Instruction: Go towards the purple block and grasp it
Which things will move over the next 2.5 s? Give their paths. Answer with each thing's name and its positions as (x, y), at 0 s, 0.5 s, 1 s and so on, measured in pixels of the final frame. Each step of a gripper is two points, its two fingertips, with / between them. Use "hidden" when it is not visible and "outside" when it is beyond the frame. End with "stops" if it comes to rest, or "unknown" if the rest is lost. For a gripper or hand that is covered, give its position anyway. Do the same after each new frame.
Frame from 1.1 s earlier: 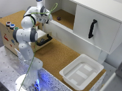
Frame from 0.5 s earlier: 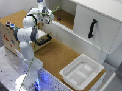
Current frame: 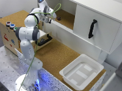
gripper: (54, 19)/(49, 17) (58, 17)/(53, 15) (60, 17)/(55, 15) (60, 17)/(55, 15) (59, 17)/(57, 16) (59, 16)/(57, 15)

